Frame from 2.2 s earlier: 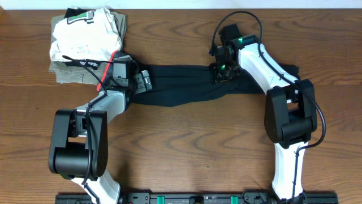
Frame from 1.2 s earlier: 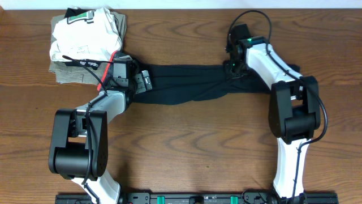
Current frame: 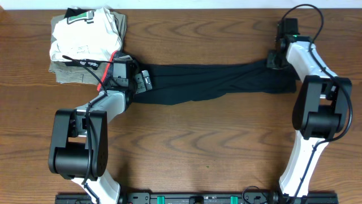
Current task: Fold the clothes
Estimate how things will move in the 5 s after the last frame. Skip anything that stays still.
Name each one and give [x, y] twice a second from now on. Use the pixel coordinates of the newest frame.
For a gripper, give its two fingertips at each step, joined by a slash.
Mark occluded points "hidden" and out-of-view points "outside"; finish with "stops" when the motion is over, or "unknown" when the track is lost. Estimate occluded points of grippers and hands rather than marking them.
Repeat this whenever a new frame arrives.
robot's right gripper: [279, 65]/[283, 65] [286, 66]/[290, 67] [298, 55]/[315, 59] [292, 70]/[306, 76] [290, 76]/[300, 83] [292, 75]/[301, 81] [290, 77]/[297, 83] [294, 81]/[294, 81] [302, 78]/[302, 78] [304, 83]/[304, 83] [313, 85]/[313, 85]

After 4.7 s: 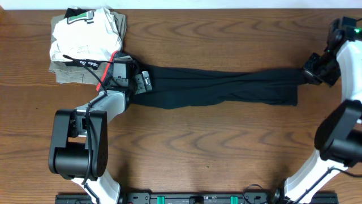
robot's left gripper: [123, 84]/[146, 78] [123, 83]/[146, 78] [122, 83]/[146, 78] [121, 83]/[145, 77] [133, 78]/[157, 72] [134, 93]/[158, 88] [141, 94]/[159, 90] [146, 96]/[158, 93] [149, 96]/[154, 95] stops
robot's right gripper: [310, 81]/[310, 81] [310, 85]/[310, 85] [299, 97]/[312, 105] [284, 78]/[292, 84] [229, 66]/[236, 67] [205, 78]/[208, 79] [204, 82]/[206, 82] [200, 82]/[202, 82] [199, 86]/[199, 86] [199, 88]/[199, 88] [201, 91]/[201, 91]

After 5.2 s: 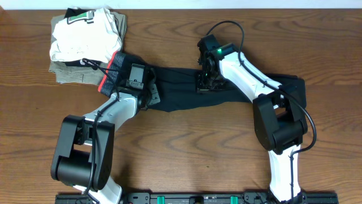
dark leggings with red-trimmed waistband: [195, 87] [195, 87] [196, 84] [197, 82] [198, 81] [200, 82] [202, 85] [205, 85] stops
robot's left gripper: [150, 96]/[154, 95] [150, 96]/[154, 95] [150, 96]/[154, 95] [149, 96]/[153, 95] [133, 95]/[137, 93] [132, 95]/[136, 93] [119, 97]/[123, 94] [118, 97]/[122, 95] [111, 88]/[120, 83] [100, 77]/[117, 68] [100, 83]/[124, 70]
robot's right gripper: [201, 92]/[201, 92] [201, 88]/[201, 88] [201, 87]/[201, 87] [211, 79]/[211, 79] [222, 82]/[222, 82] [242, 86]/[242, 86] [273, 86]/[273, 86] [288, 87]/[288, 87] [302, 90]/[302, 90] [307, 87]/[317, 90] [287, 65]/[314, 76]

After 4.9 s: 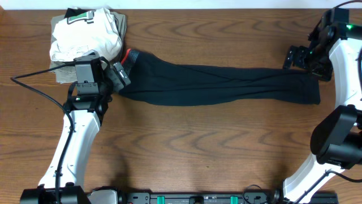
dark leggings with red-trimmed waistband: [208, 84] [208, 84] [208, 84] [208, 84] [208, 84] [208, 84] [208, 84] [208, 84] [209, 84] [229, 87] [233, 87]
robot's left gripper: [100, 81]/[123, 69] [101, 87]/[125, 75] [101, 91]/[125, 79] stops
robot's right gripper: [285, 66]/[312, 76] [321, 72]/[346, 88] [319, 69]/[342, 81] [316, 81]/[335, 94] [315, 83]/[332, 95] [310, 83]/[325, 93] [300, 82]/[313, 92] [300, 86]/[305, 90] [303, 90]/[303, 90] [336, 98]/[336, 98] [333, 87]/[333, 87]

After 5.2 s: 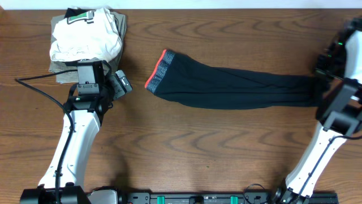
dark leggings with red-trimmed waistband: [232, 87] [224, 86] [220, 86] [218, 86] stops
robot's right gripper: [315, 82]/[315, 82] [278, 79]/[278, 79] [263, 79]/[263, 79] [248, 80]/[258, 81] [253, 74]/[262, 75] [266, 62]/[277, 64] [257, 72]/[263, 73] [246, 84]/[248, 84] [245, 91]/[245, 91] [243, 94]/[243, 94] [243, 83]/[261, 85]

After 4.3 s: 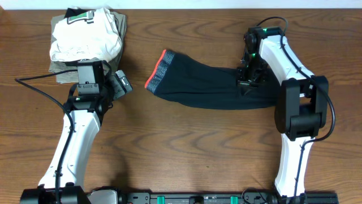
robot's right gripper: [243, 94]/[243, 94] [238, 90]/[248, 91] [247, 83]/[260, 83] [245, 91]/[257, 90] [242, 90]/[244, 90] [243, 95]/[243, 95] [248, 80]/[273, 82] [285, 77]/[312, 87] [284, 78]/[306, 89] [294, 82]/[310, 95] [288, 83]/[301, 96]

